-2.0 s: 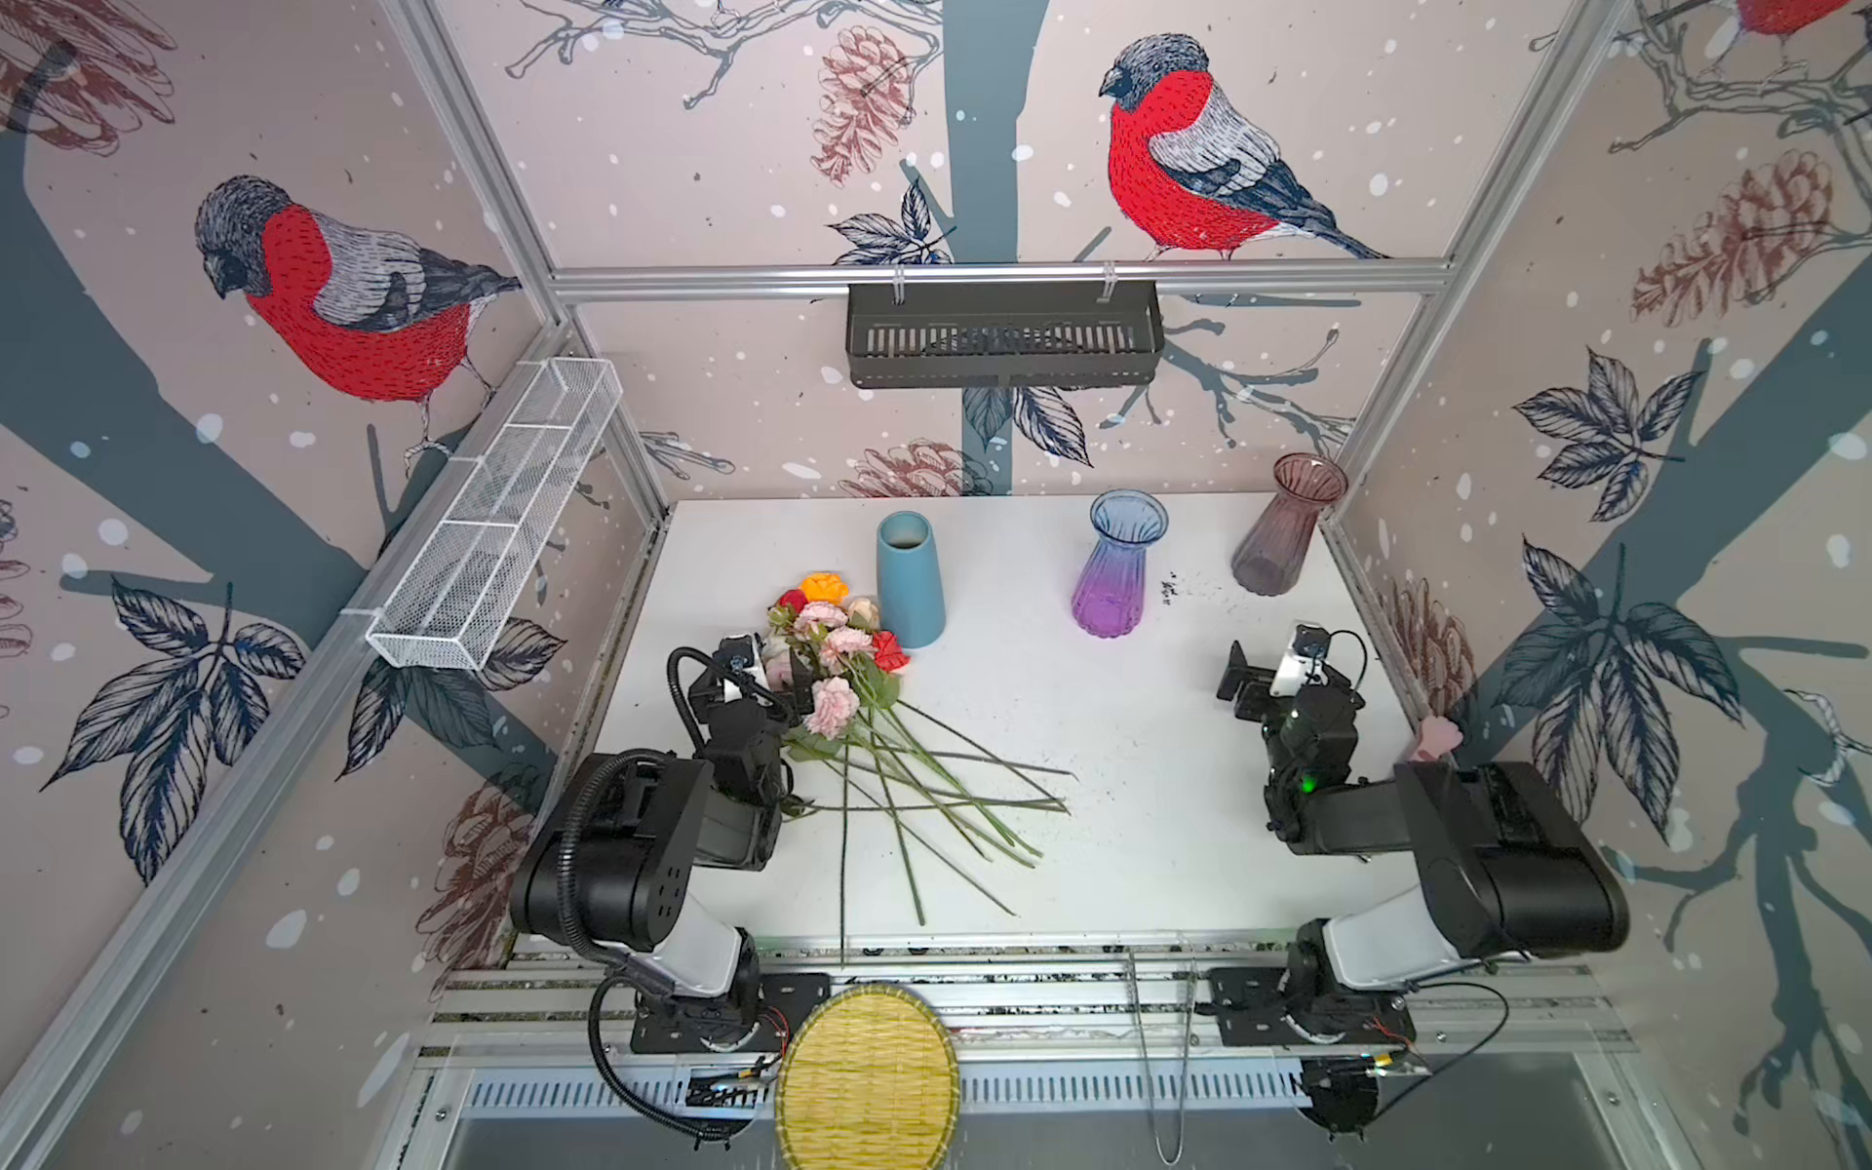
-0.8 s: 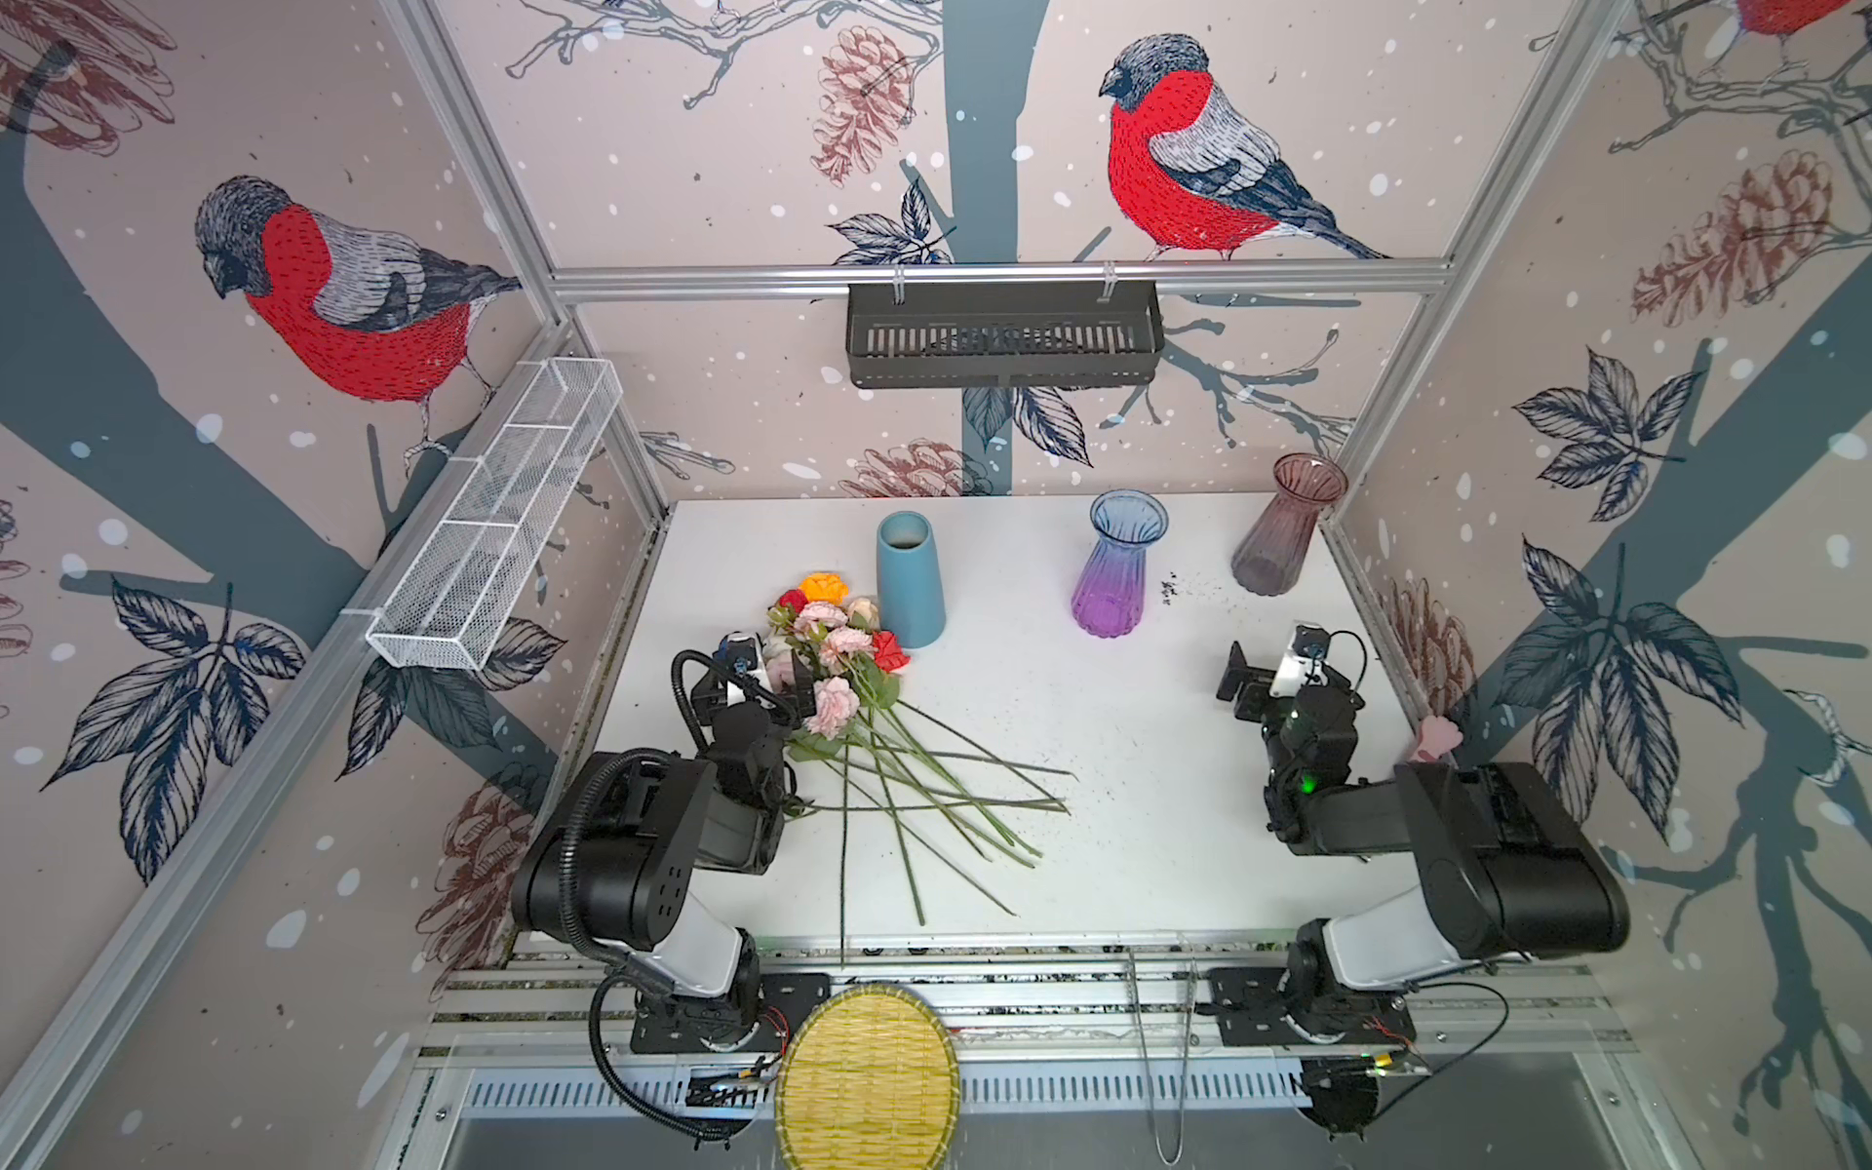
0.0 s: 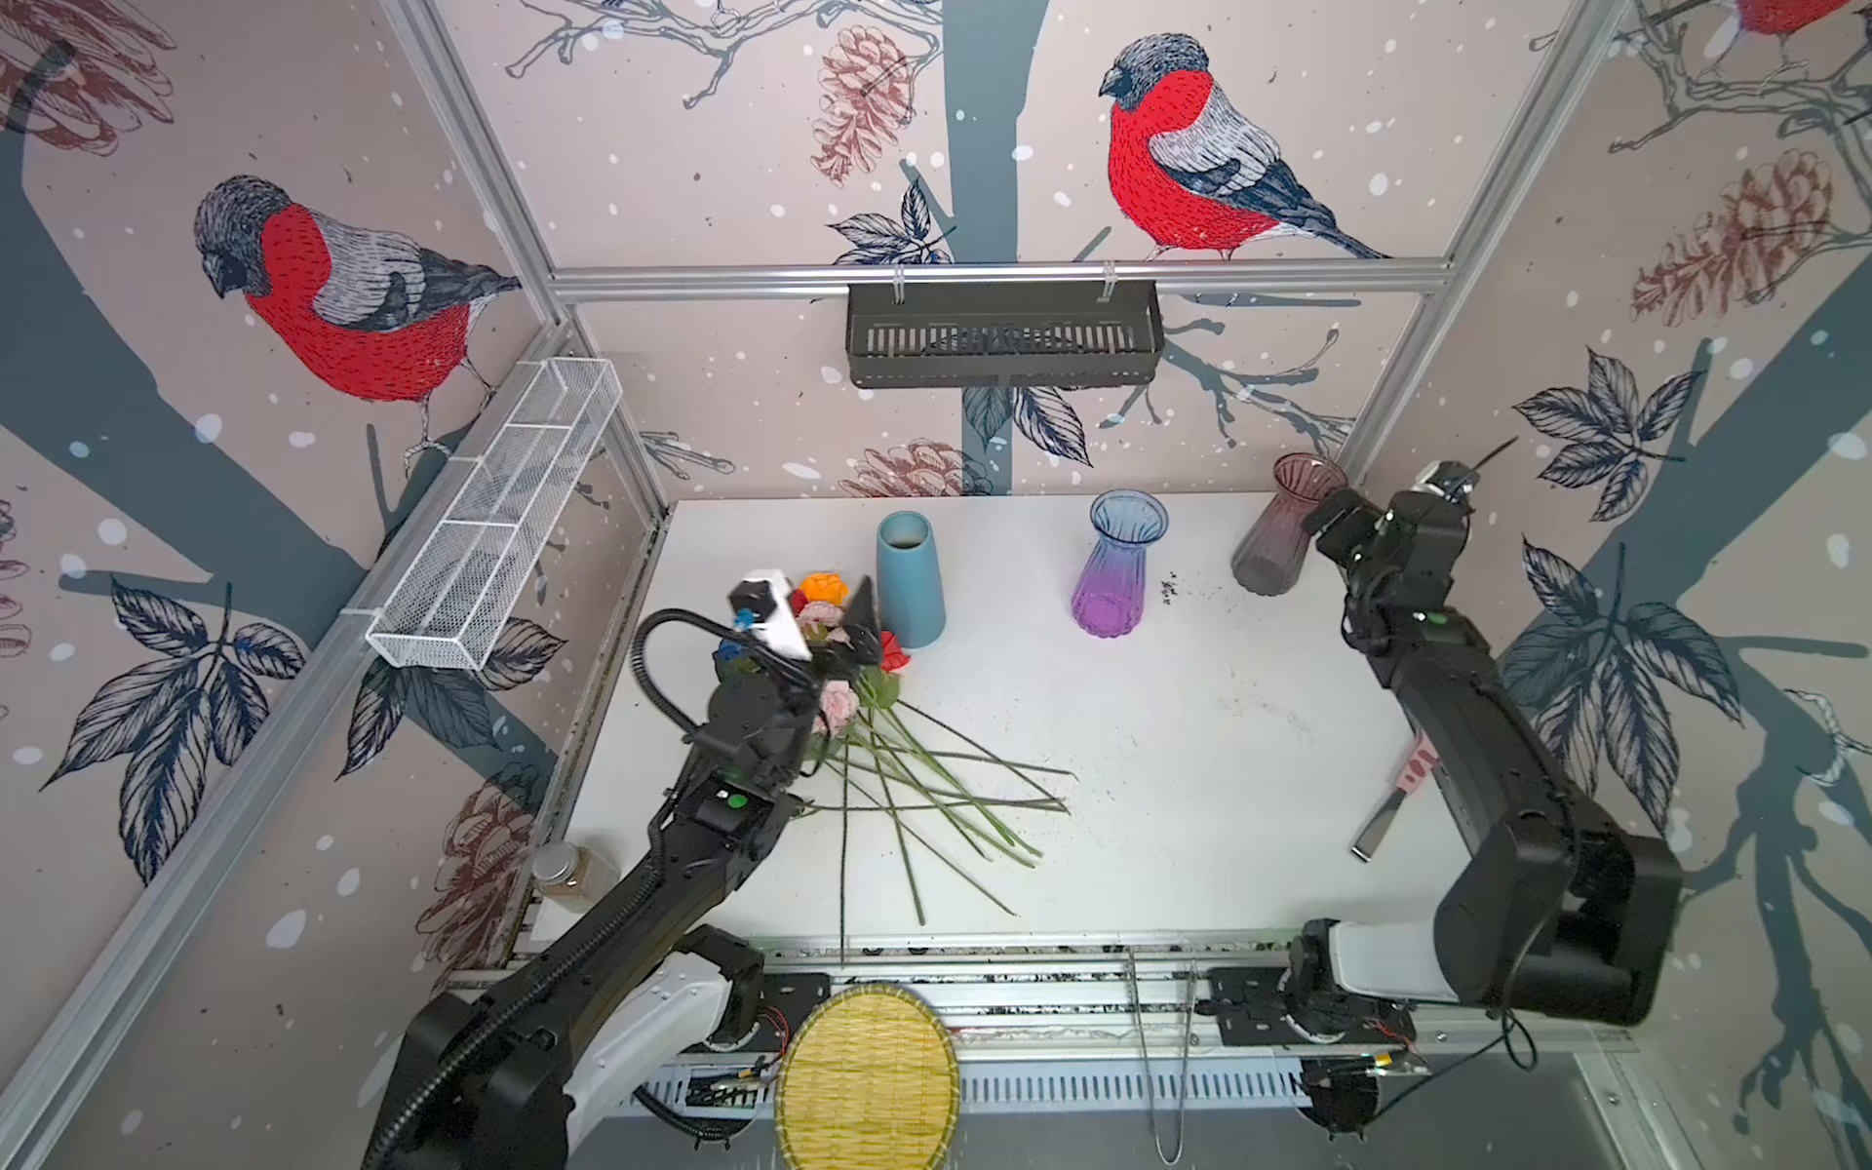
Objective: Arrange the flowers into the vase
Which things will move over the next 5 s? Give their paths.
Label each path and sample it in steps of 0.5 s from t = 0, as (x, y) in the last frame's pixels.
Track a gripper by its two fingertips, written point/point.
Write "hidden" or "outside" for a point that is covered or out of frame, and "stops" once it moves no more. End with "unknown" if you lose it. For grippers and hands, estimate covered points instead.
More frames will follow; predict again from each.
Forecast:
mauve ribbed glass vase: (1287, 524) (1287, 524) (1259, 565) (1223, 616) (1149, 685) (1069, 711) (1034, 712) (1069, 706) (1080, 691) stops
robot's left gripper: (804, 586)/(880, 588) (869, 680)/(933, 697) (853, 684)/(918, 696) (852, 683)/(917, 695) (850, 681)/(914, 691) (839, 687)/(902, 693) (826, 691)/(888, 693) (820, 695)/(880, 692) (816, 695)/(876, 690) (857, 687)/(891, 684) (877, 686)/(901, 681)
robot's right gripper: (1331, 489)/(1399, 533) (1358, 450)/(1399, 488) (1308, 491)/(1329, 507) (1343, 522)/(1351, 527) (1190, 669)/(1198, 673) (1090, 686)/(1098, 687) (1089, 664)/(1097, 667) (1111, 684)/(1119, 686) (1116, 644)/(1151, 659) (1251, 690)/(1285, 719) (1214, 776)/(1241, 802)

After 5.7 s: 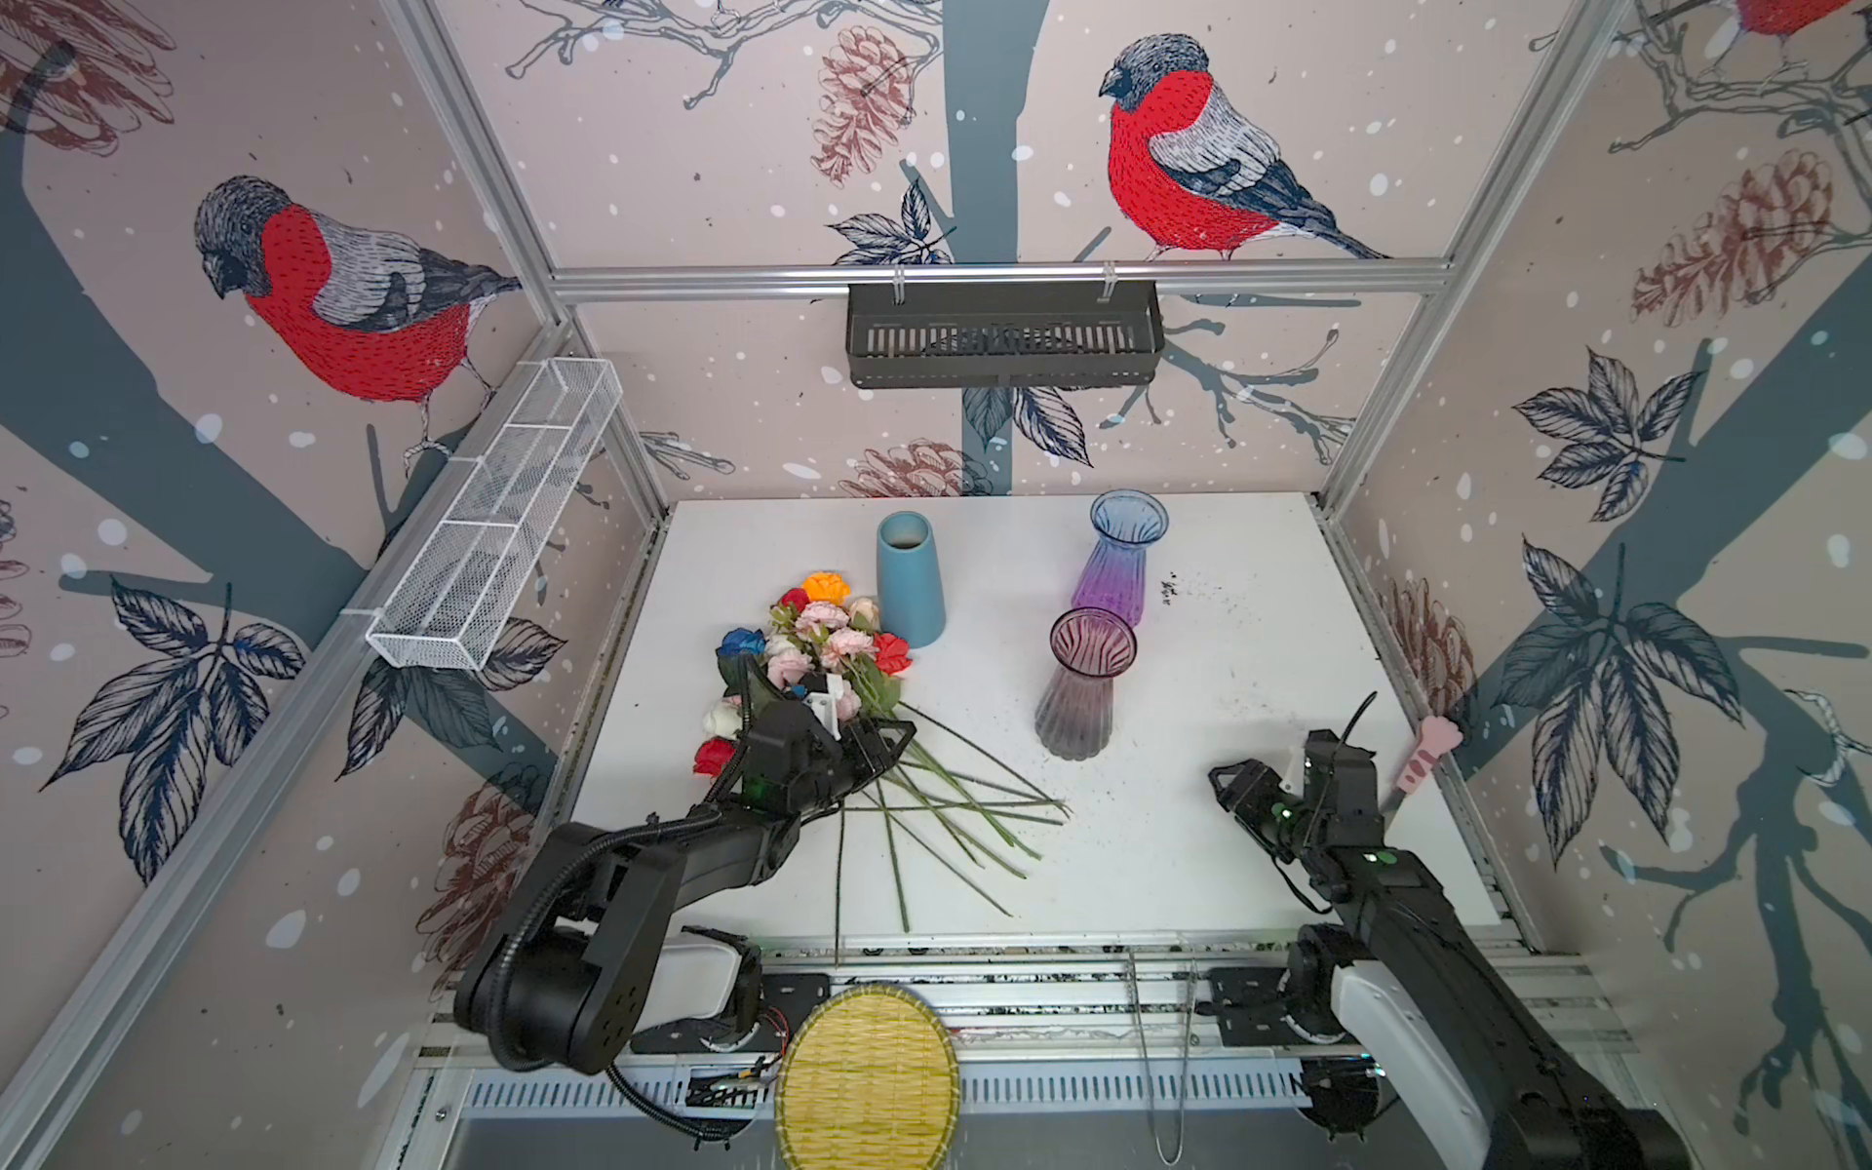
short pink peony stem: (875, 725) (877, 723) (879, 721) (880, 720) (880, 717) (880, 716) (880, 719) (880, 712) (868, 589) (972, 486) (1096, 526)
robot's left gripper: (895, 743)/(915, 728) (909, 744)/(926, 729) (901, 755)/(920, 738) (903, 747)/(920, 732) (906, 742)/(910, 738) (906, 739)/(907, 738) (901, 742)/(912, 730) (908, 727)/(910, 726) (882, 606)/(884, 606) (1045, 526)/(1048, 530) (1073, 538)/(1104, 565)

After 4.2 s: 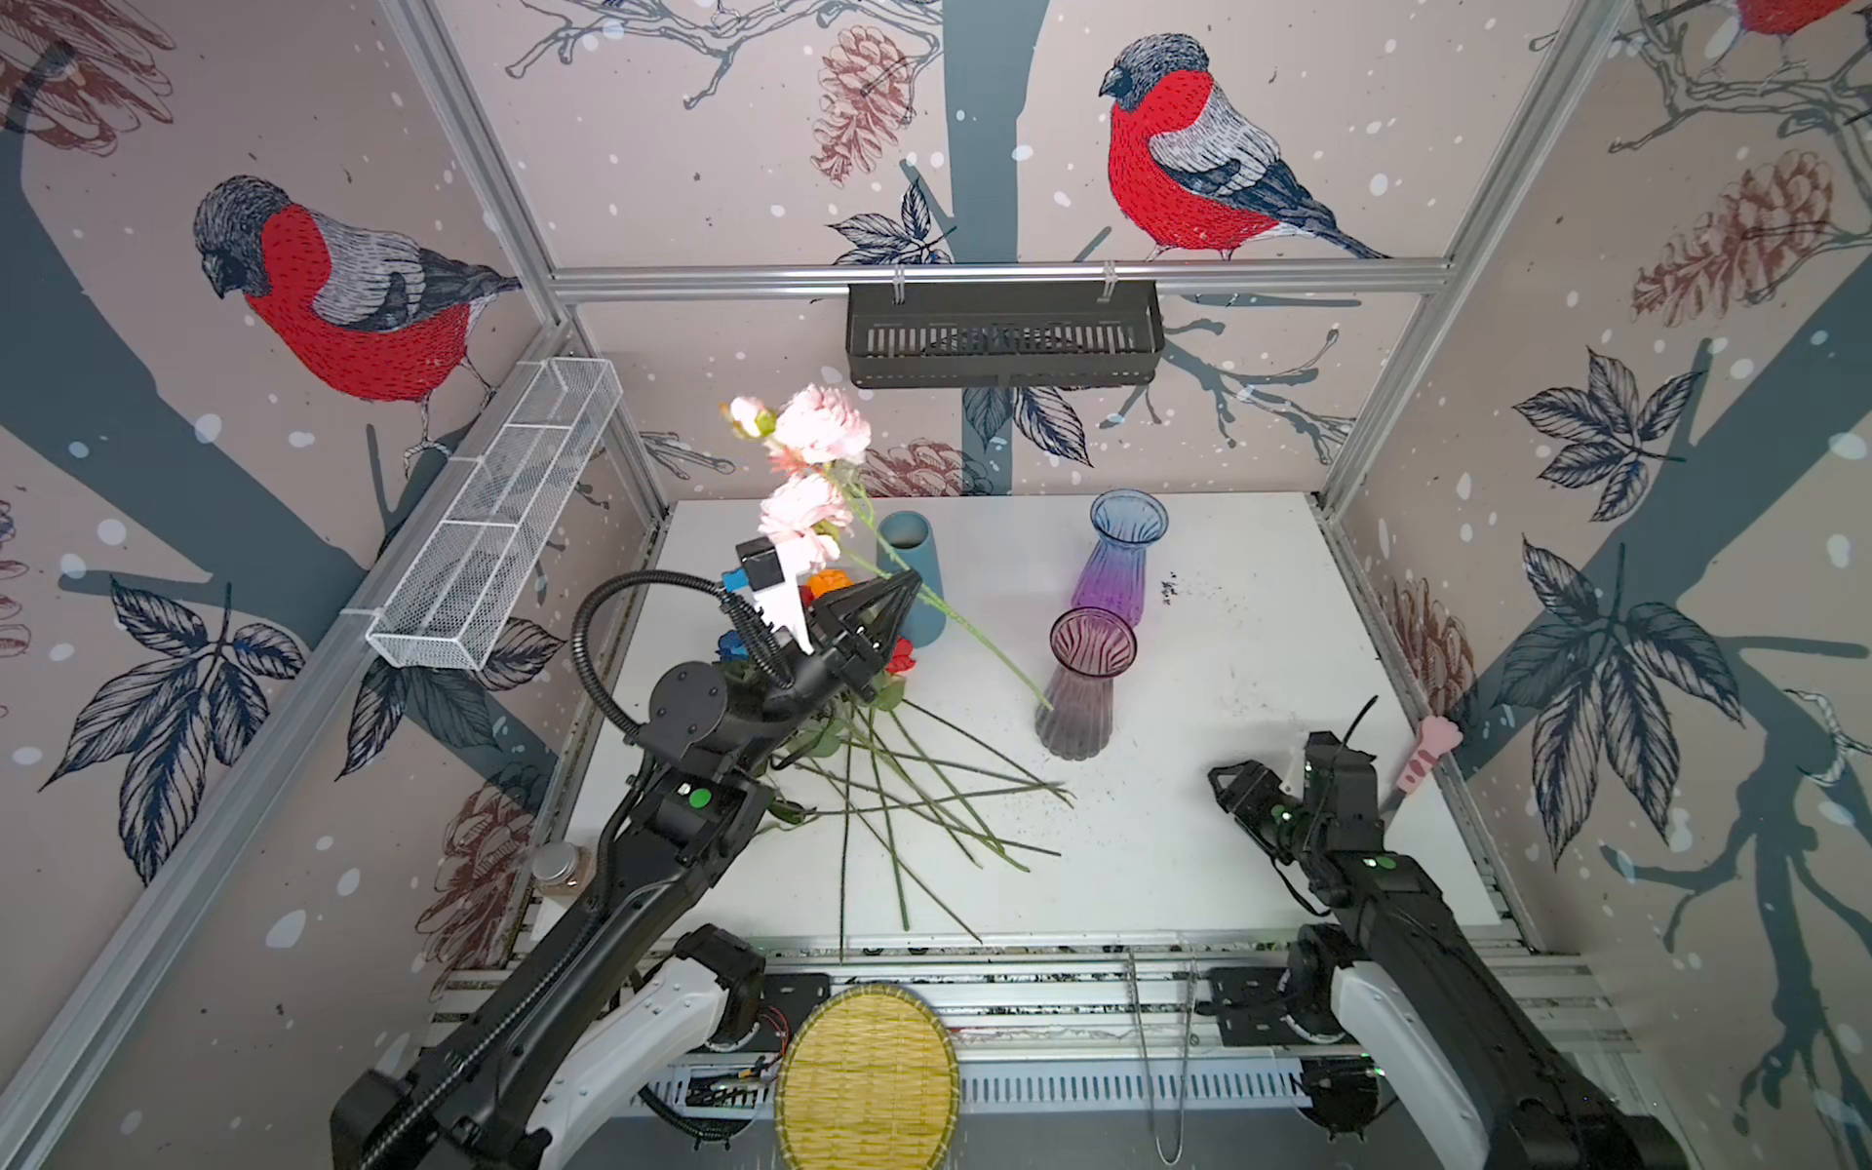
short pink peony stem: (860, 526) (1047, 459) (1129, 570) stops
long leafy pink peony stem: (857, 699) (857, 699) (857, 699) (857, 699) (857, 699) (857, 699) (857, 699) (857, 699) (857, 686) (857, 678) (836, 625)
robot's left gripper: (923, 572)/(925, 574) (1064, 519)/(1068, 522) (1041, 558)/(1102, 610) (909, 683)/(970, 715) (829, 725)/(880, 716) (837, 748)/(864, 730) (869, 746)/(886, 730) (875, 751)/(890, 736) (884, 746)/(886, 744) (879, 744)/(881, 742) (865, 671)/(867, 669)

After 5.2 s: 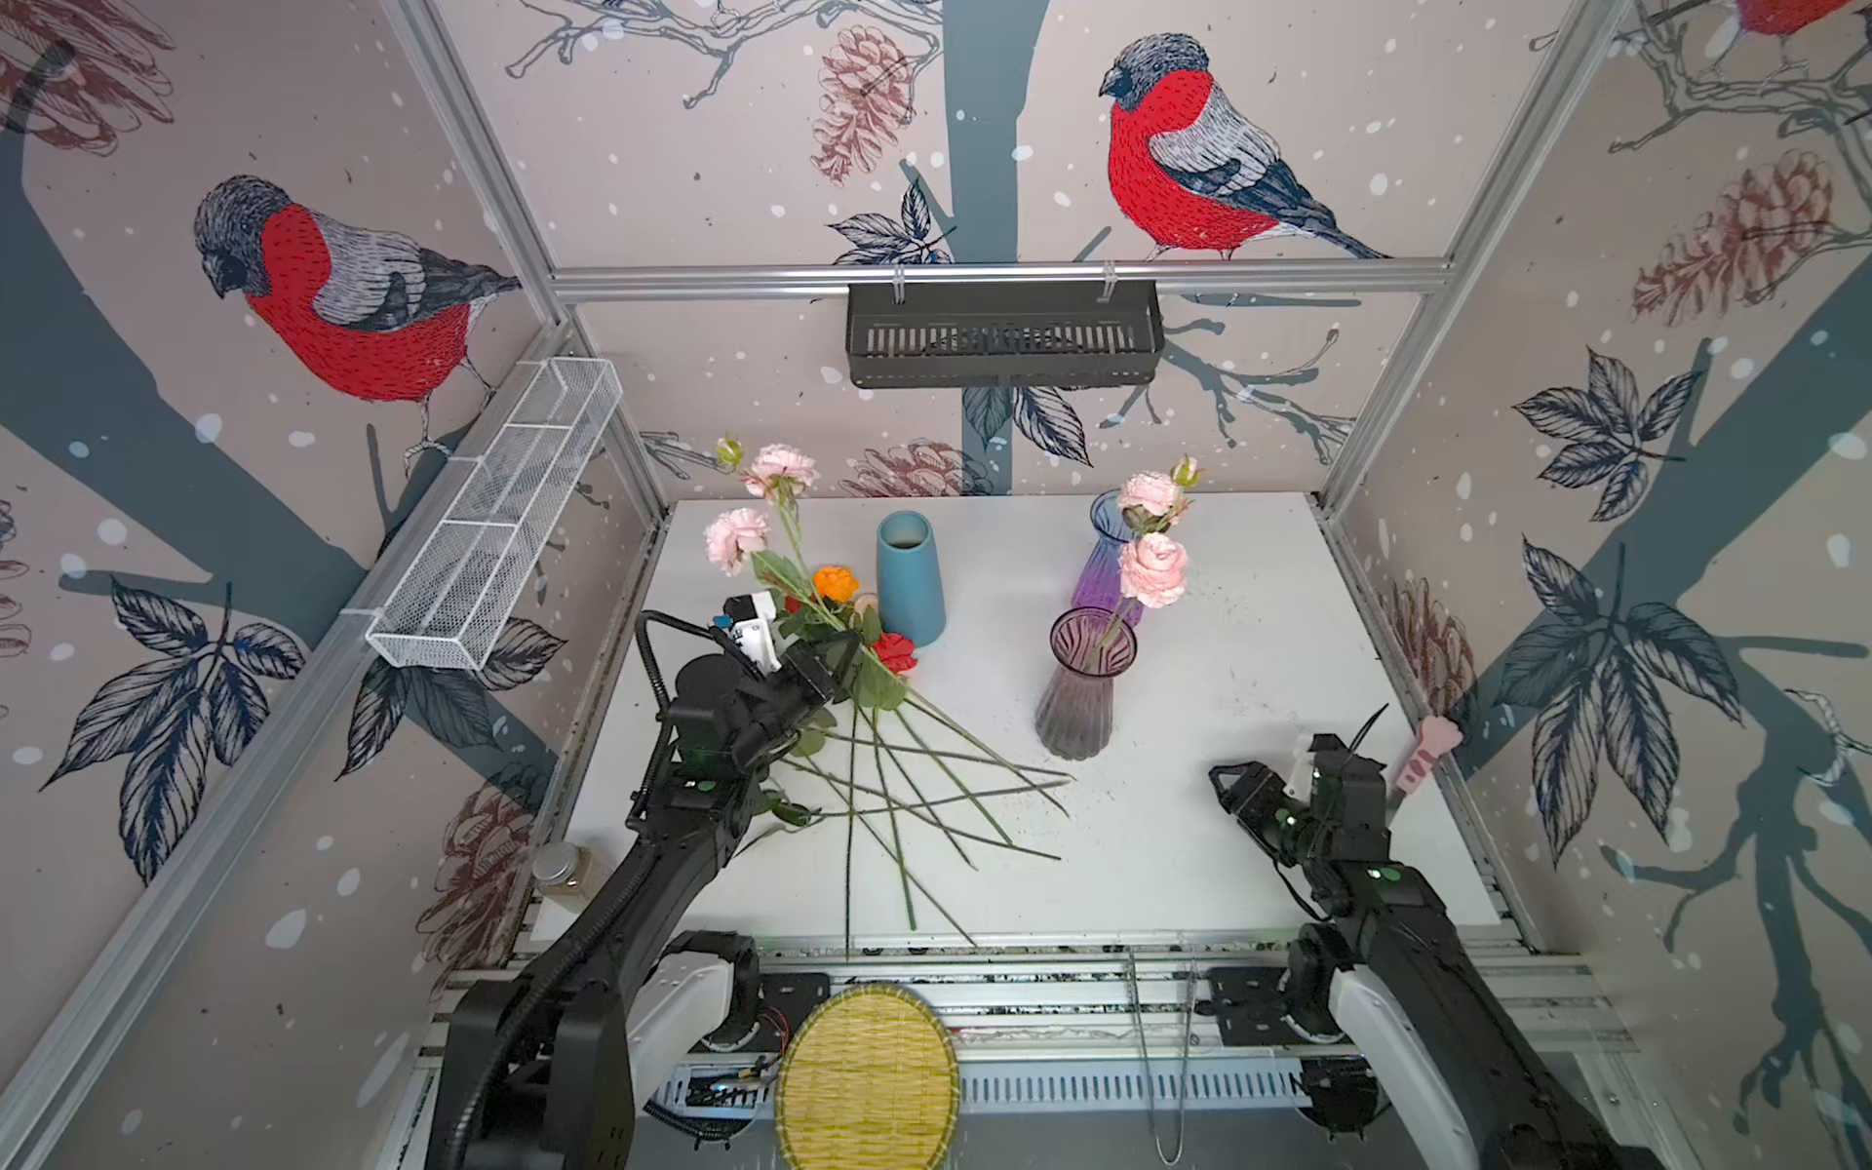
long leafy pink peony stem: (825, 600) (830, 481) (926, 417) (1062, 414) (1064, 422) (1065, 434) (1085, 463) (1085, 512) (1083, 536) stops
robot's left gripper: (855, 633)/(857, 631) (899, 550)/(901, 551) (985, 480)/(988, 482) (1069, 516)/(1073, 519) (1056, 511)/(1061, 514) (1045, 526)/(1050, 529) (1079, 558)/(1084, 560) (1025, 586)/(1074, 611) (955, 664)/(1003, 683) (915, 687)/(951, 693) (856, 733)/(873, 724)

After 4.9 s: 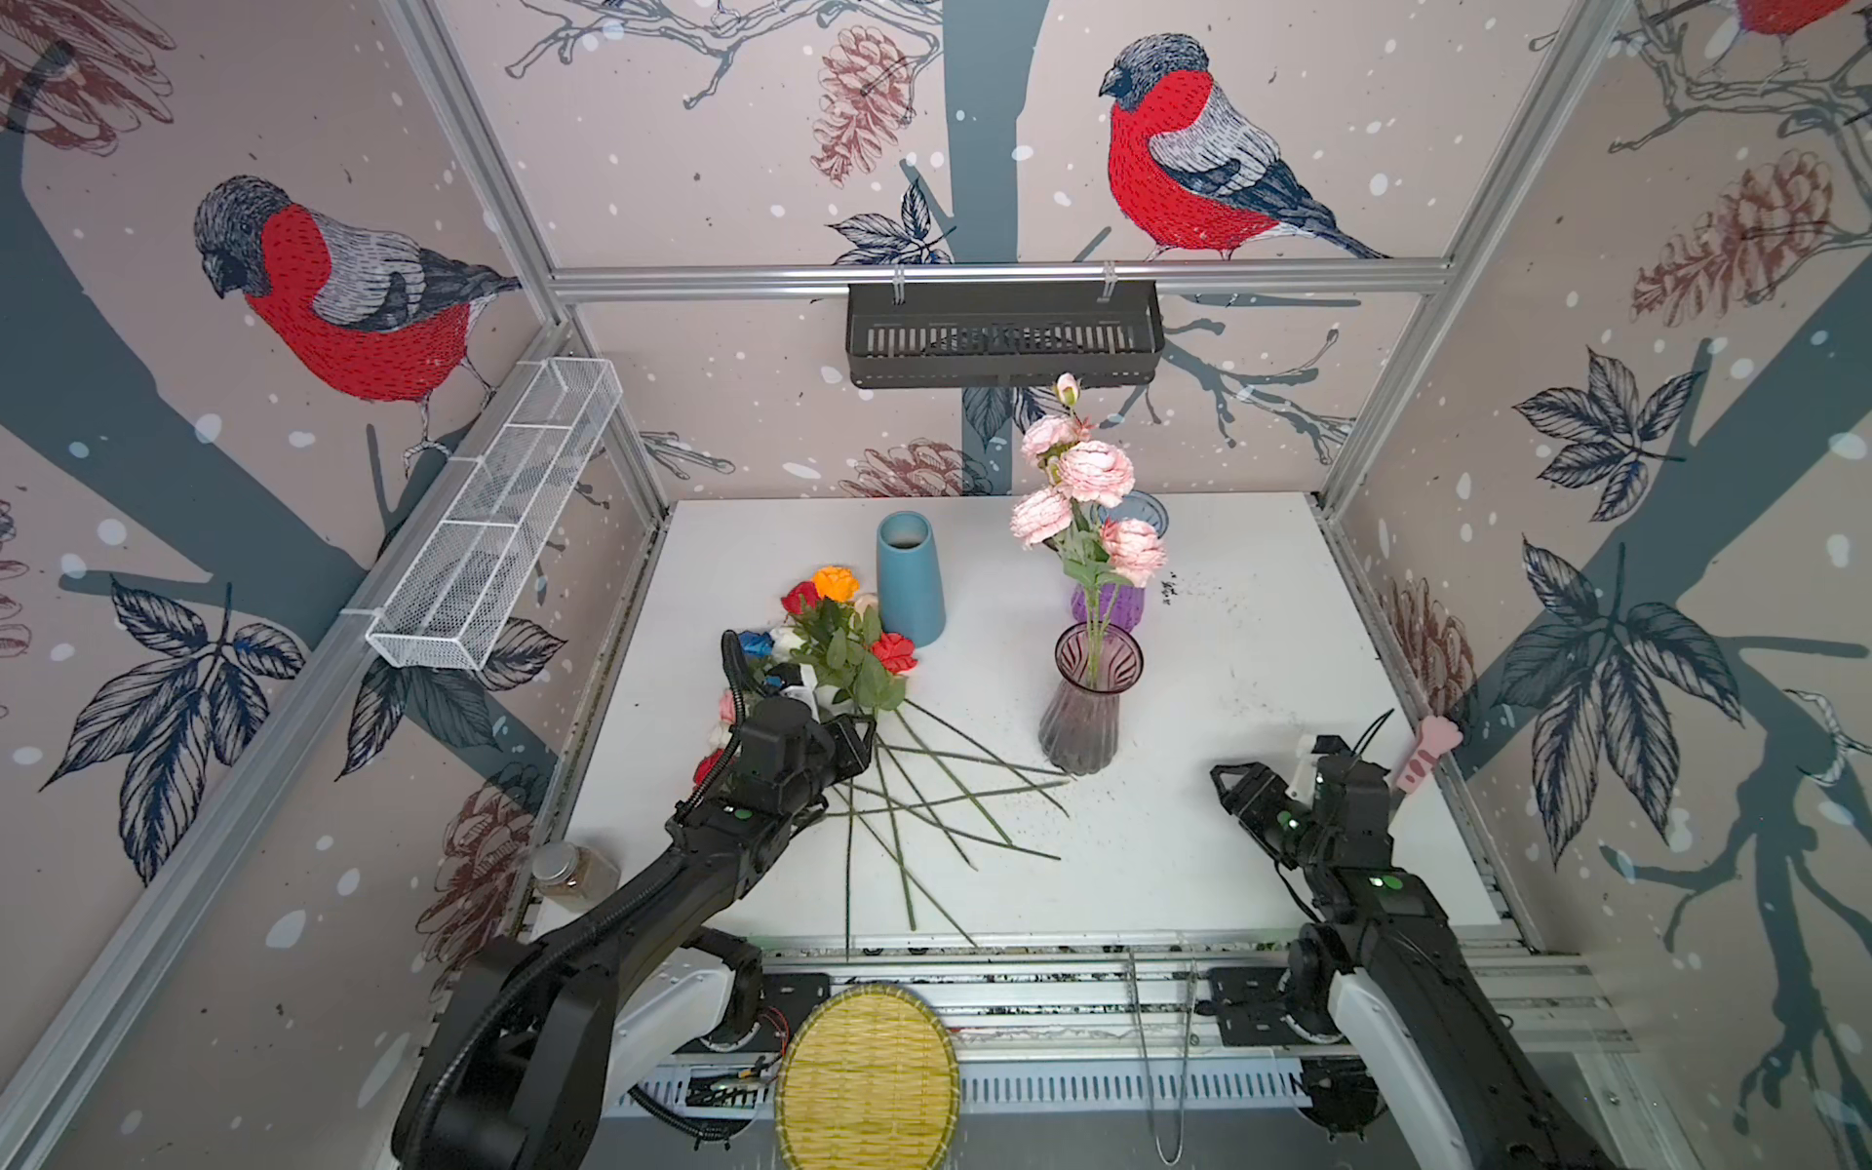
pale peach rose: (851, 743) (851, 743) (853, 742) (857, 741) (860, 740) (860, 740) (837, 728) (799, 611) (860, 488) (977, 427) (1206, 518)
robot's left gripper: (856, 729)/(875, 721) (862, 737)/(875, 729) (851, 745)/(864, 735) (858, 745)/(861, 743) (858, 744)/(860, 743) (861, 750)/(867, 746) (844, 738)/(846, 736) (817, 640)/(819, 639) (909, 559)/(911, 559) (1053, 570)/(1056, 574) (1193, 581)/(1196, 586)

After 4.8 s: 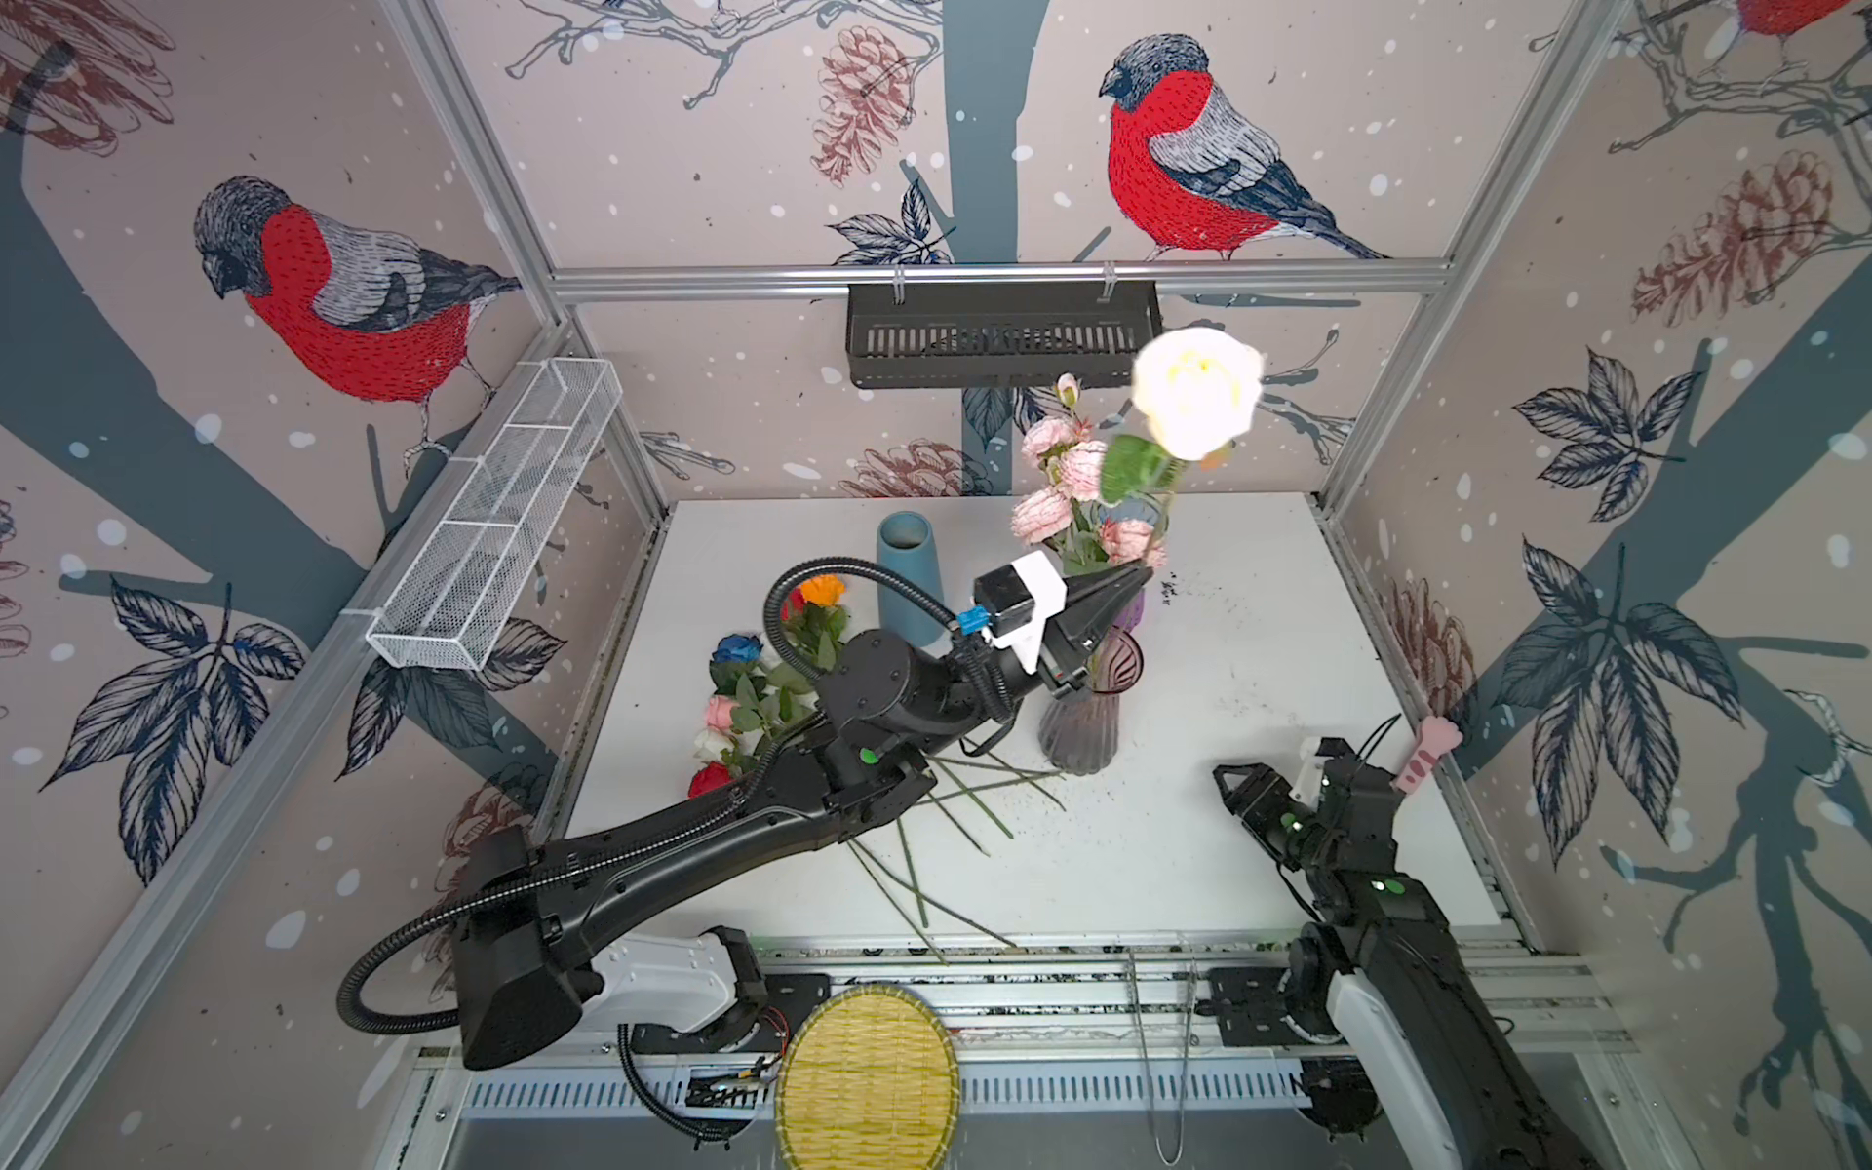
pale peach rose: (1152, 488) (1287, 562) (1231, 600) (1205, 618) stops
robot's left gripper: (1151, 566)/(1154, 571) (1212, 606)/(1215, 611) (1115, 572)/(1181, 642) (939, 617)/(1015, 651) (844, 715)/(895, 701) (845, 777)/(882, 753) (846, 789)/(878, 762) (847, 772)/(863, 754) (888, 736)/(902, 728) (857, 805)/(877, 780) (833, 823)/(859, 790)

